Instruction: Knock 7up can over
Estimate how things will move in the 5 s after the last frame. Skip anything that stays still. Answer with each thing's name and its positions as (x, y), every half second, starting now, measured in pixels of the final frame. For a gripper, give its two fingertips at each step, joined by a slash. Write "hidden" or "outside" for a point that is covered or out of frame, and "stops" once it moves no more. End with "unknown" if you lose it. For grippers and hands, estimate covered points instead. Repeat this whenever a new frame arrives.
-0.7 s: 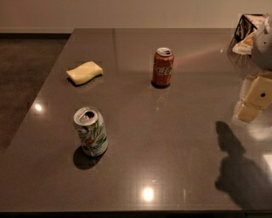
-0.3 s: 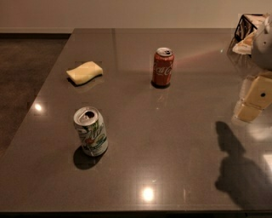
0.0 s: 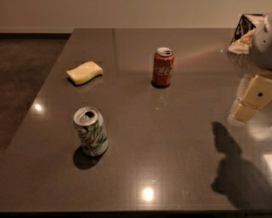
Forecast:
white and green 7up can: (91, 131) (91, 131) (91, 131) (91, 131) (91, 131) (91, 131) (96, 128) (103, 124) (111, 120) (133, 110) (146, 107)
robot gripper: (232, 122)/(229, 49) (196, 134)/(192, 59) (156, 145)/(154, 71) (119, 155)/(120, 83) (97, 162)/(103, 90) (83, 161)/(94, 99) (83, 153)/(93, 102) (88, 142)/(98, 102) (94, 131)/(102, 102) (118, 123)/(123, 97) (134, 120)/(137, 95)

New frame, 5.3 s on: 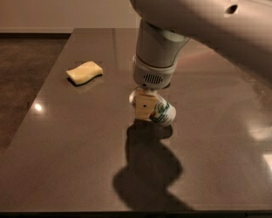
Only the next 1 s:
white and green 7up can: (153, 106) (155, 107) (150, 112)
robot gripper: (142, 119)/(144, 95) (146, 122)/(149, 96) (148, 131)/(150, 100)

